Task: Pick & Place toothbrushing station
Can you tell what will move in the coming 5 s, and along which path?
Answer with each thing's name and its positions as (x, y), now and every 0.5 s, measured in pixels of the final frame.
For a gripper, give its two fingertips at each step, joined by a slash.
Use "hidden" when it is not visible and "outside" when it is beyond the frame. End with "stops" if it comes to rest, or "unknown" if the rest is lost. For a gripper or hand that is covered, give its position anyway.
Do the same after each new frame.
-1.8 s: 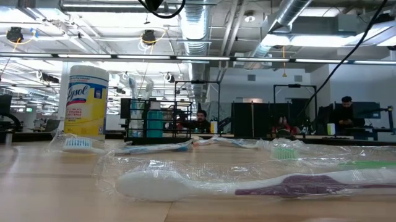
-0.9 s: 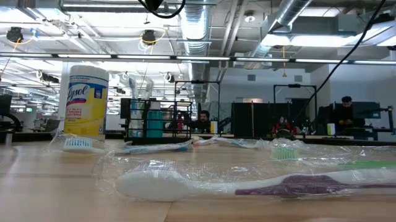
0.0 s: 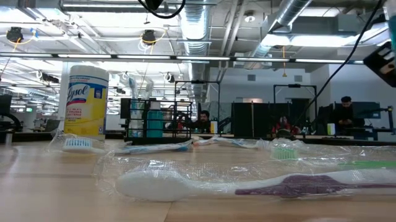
teal mouthwash bottle: (394, 28) (376, 18) (348, 14) (325, 10) (325, 10) (325, 10) (325, 10) (324, 10) (317, 11) (314, 13) (316, 15)
robot's left gripper: outside outside outside outside outside outside outside outside outside (302, 0)/outside outside
robot's right gripper: outside (377, 39)/(366, 46) (344, 23)/(336, 30) (326, 25)/(320, 32) (326, 25)/(319, 32) (326, 25)/(320, 33) (325, 25)/(319, 32) (325, 25)/(318, 32) (317, 28)/(311, 35) (313, 29)/(308, 35) (316, 33)/(310, 39)

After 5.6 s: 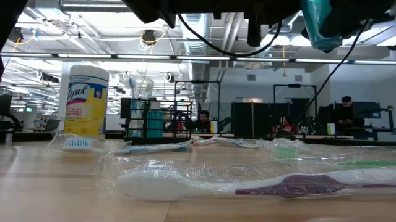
teal mouthwash bottle: (319, 17) (310, 15) (303, 14) (302, 15) (302, 17) (302, 17) (300, 15) (297, 15) (293, 14) (290, 14) (289, 15)
robot's left gripper: outside outside outside outside (301, 7)/outside (301, 7)/outside (291, 17)/outside (290, 24)/(300, 1) (291, 22)/outside (291, 22)/outside (293, 18)/(297, 7)
robot's right gripper: (319, 38)/(313, 44) (316, 36)/(311, 42) (315, 34)/(310, 40) (316, 33)/(310, 39) (319, 35)/(313, 41) (314, 32)/(309, 39) (314, 30)/(309, 37) (310, 29)/(305, 36) (307, 30)/(302, 37) (302, 27)/(298, 34) (303, 28)/(298, 35)

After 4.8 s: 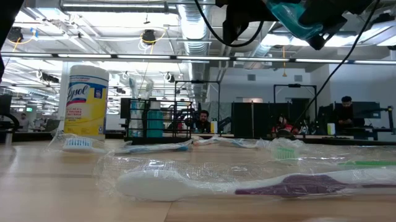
teal mouthwash bottle: (290, 14) (288, 16) (268, 25) (235, 39) (200, 54) (172, 67) (168, 76) (168, 78) (168, 83) (167, 86) (167, 92)
robot's left gripper: (292, 18)/(297, 6) (293, 18)/(297, 7) (282, 25)/(286, 16) (224, 30)/(226, 26) (190, 52)/(192, 49) (172, 73)/(174, 72) (170, 78)/(173, 77) (170, 79)/(173, 78) (171, 86)/(174, 85) (170, 88)/(173, 87) (169, 89)/(172, 89)
robot's right gripper: (302, 27)/(297, 33) (303, 28)/(298, 36) (319, 28)/(302, 47) (319, 23)/(299, 47) (317, 22)/(299, 45) stops

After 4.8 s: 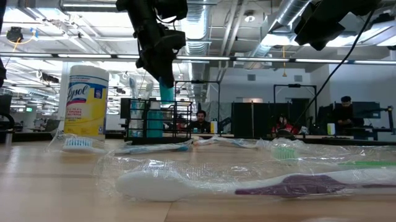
teal mouthwash bottle: (166, 88) (167, 97) (168, 107) (168, 109) (168, 110) stops
robot's left gripper: (168, 89)/(171, 88) (171, 97)/(173, 96) (170, 107)/(173, 106) (171, 107)/(174, 106) (170, 111)/(173, 110) (170, 116)/(173, 115) (170, 116)/(174, 115) (170, 116)/(174, 114) stops

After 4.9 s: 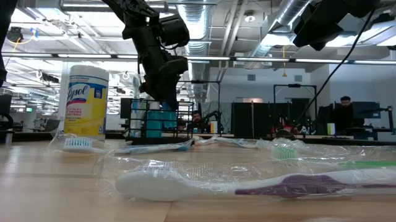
teal mouthwash bottle: (168, 112) (168, 117) (168, 120) (168, 120) (168, 120) (168, 114) (168, 108) (166, 116) (166, 120) stops
robot's left gripper: (171, 113)/(175, 112) (171, 110)/(175, 108) (171, 109)/(175, 107) (171, 109)/(175, 107) (171, 108)/(175, 106) (172, 97)/(176, 95) (169, 99)/(173, 97) (175, 104)/(178, 102) (177, 95)/(180, 93) (179, 66)/(182, 62) (176, 53)/(177, 46)
robot's right gripper: (312, 26)/(297, 45) (312, 26)/(297, 45) (312, 26)/(297, 45) (312, 26)/(297, 45) (312, 26)/(297, 45) (312, 27)/(297, 45) (312, 27)/(297, 45) (312, 26)/(297, 45) (312, 26)/(297, 45) (310, 30)/(296, 47) (303, 43)/(293, 57)

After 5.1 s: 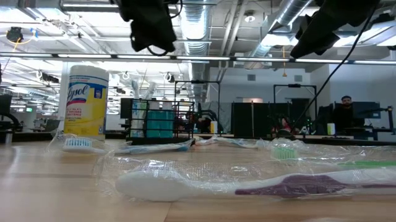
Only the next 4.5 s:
wrapped blue and white toothbrush: (124, 147) (124, 147) (124, 147) (121, 147) (120, 147) (119, 147) (120, 147) (136, 128) (154, 105) (173, 84)
robot's left gripper: (173, 52)/(174, 43) (133, 65)/(134, 56) (62, 114)/(63, 109) (59, 136)/(60, 132) (55, 138)/(56, 133) (54, 154)/(54, 152) (56, 157)/(56, 157) (91, 101)/(91, 101) (130, 52)/(130, 52) (171, 20)/(171, 20)
robot's right gripper: (303, 42)/(293, 57) (305, 42)/(294, 56) (305, 42)/(294, 56) (305, 41)/(294, 56) (305, 41)/(294, 56) (305, 41)/(294, 56) (304, 41)/(294, 56) (303, 40)/(292, 55) outside/(271, 14) (262, 12)/(250, 24)

